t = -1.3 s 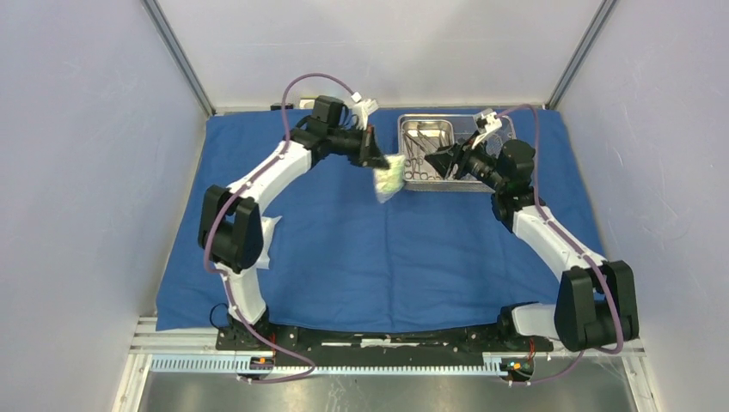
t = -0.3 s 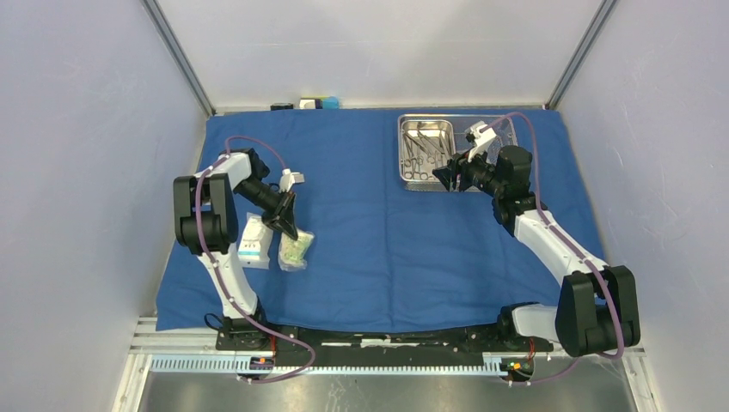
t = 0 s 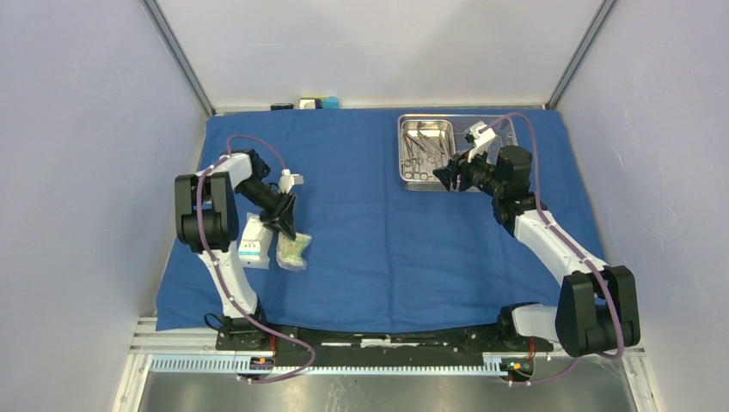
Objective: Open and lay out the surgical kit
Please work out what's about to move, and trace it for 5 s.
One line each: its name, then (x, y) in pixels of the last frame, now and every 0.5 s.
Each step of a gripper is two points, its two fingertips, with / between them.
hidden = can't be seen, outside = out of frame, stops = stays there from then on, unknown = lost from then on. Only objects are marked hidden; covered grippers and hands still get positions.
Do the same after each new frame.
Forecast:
clear packet with beige contents: hidden hidden hidden (477, 167) (481, 162) (451, 156) (425, 154) (412, 162) (401, 169) (368, 212) (338, 253)
robot's left gripper: (290, 238)/(295, 238) (282, 225)/(293, 227) (274, 199)/(292, 207) (271, 189)/(292, 198) (272, 190)/(294, 197) (297, 171)/(317, 177) (383, 152)/(403, 160) (390, 155)/(406, 161) (403, 165)/(403, 165) (357, 198)/(357, 198) (330, 249)/(331, 249)
robot's right gripper: (434, 171)/(448, 162) (438, 173)/(453, 163) (459, 135)/(479, 129) (469, 162)/(495, 153) (481, 159)/(488, 158) (484, 136)/(486, 135) (413, 160)/(416, 159) (406, 161)/(409, 159) (405, 164)/(415, 157) (412, 173)/(428, 156) (416, 184)/(431, 166)

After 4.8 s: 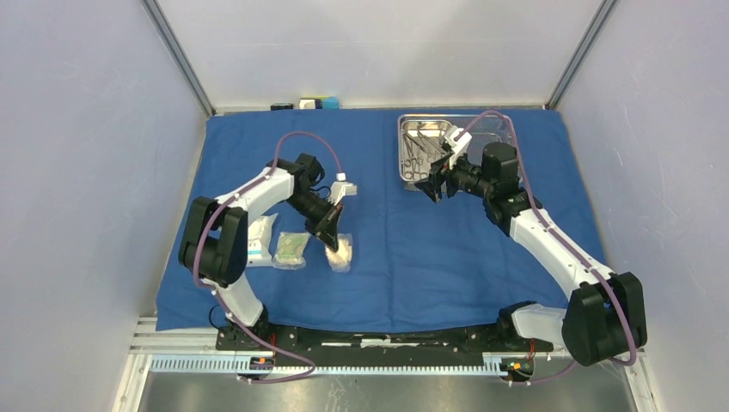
robot's left gripper: (337, 249)/(337, 249) (320, 254)/(324, 256) (312, 238)/(321, 243) (330, 247)/(337, 254) (326, 249)/(334, 257) (323, 224)/(336, 236) (284, 174)/(310, 188) stops
robot's right gripper: (415, 183)/(430, 165) (417, 185)/(432, 167) (418, 187)/(433, 168) (433, 183)/(451, 166) (444, 183)/(464, 168) (444, 155)/(465, 142) (429, 135)/(445, 126) (429, 144)/(439, 138) (431, 144)/(439, 140) (434, 145)/(441, 141) (438, 145)/(442, 143)

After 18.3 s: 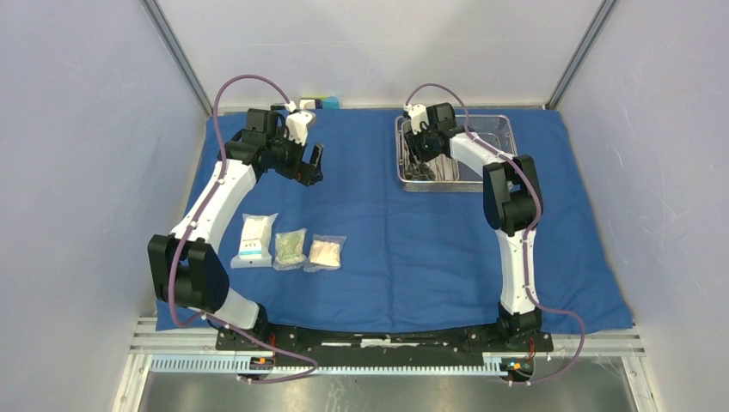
steel ring-handled forceps: (421, 159) (425, 159) (430, 160) (436, 159) (444, 156) (445, 158) (448, 152) (448, 153) (442, 166) (431, 190) (428, 202)
robot's left gripper: (297, 165)/(321, 177) (297, 165)/(321, 177) (297, 165)/(321, 178) (297, 166)/(321, 178) (298, 166)/(322, 178) (299, 166)/(323, 178) (303, 164)/(326, 176) (305, 163)/(328, 175) (313, 160)/(335, 171) (369, 168)/(383, 179) (409, 179)/(416, 180)
robot's right gripper: (413, 161)/(421, 156) (424, 155)/(425, 154) (425, 161)/(425, 161) (431, 152)/(431, 152) (440, 144)/(440, 144) (442, 151)/(442, 151) (441, 146)/(441, 146) (439, 146)/(439, 146) (447, 151)/(447, 151) (428, 195)/(428, 195) (427, 198)/(427, 198)

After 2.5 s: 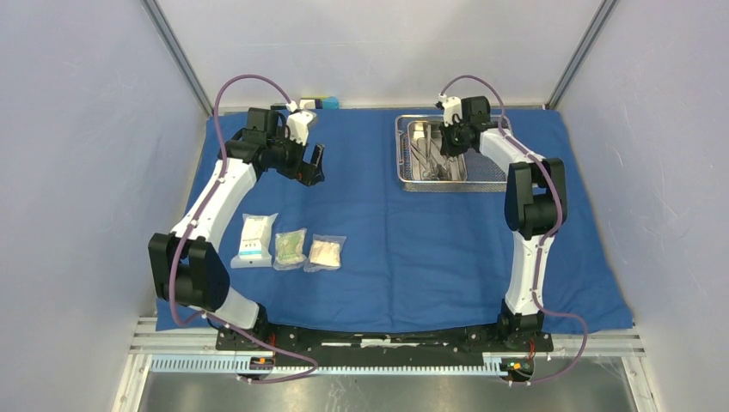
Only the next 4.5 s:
steel ring-handled forceps: (445, 158) (448, 151) (448, 153) (442, 167) (431, 191) (428, 202) (429, 203) (422, 210) (409, 225) (396, 239)
robot's left gripper: (299, 166)/(323, 178) (303, 164)/(326, 176) (305, 163)/(328, 175) (314, 160)/(335, 170) (371, 169)/(385, 180) (410, 180)/(417, 181) (424, 183)/(426, 183) (428, 180)/(429, 180) (423, 196)/(423, 196) (397, 226)/(397, 226)
robot's right gripper: (442, 152)/(442, 152) (440, 145)/(440, 145) (439, 147)/(439, 147) (446, 153)/(446, 153) (428, 197)/(428, 197) (427, 198)/(427, 198) (428, 197)/(428, 197) (428, 197)/(428, 197) (429, 201)/(436, 195) (435, 207)/(445, 198)

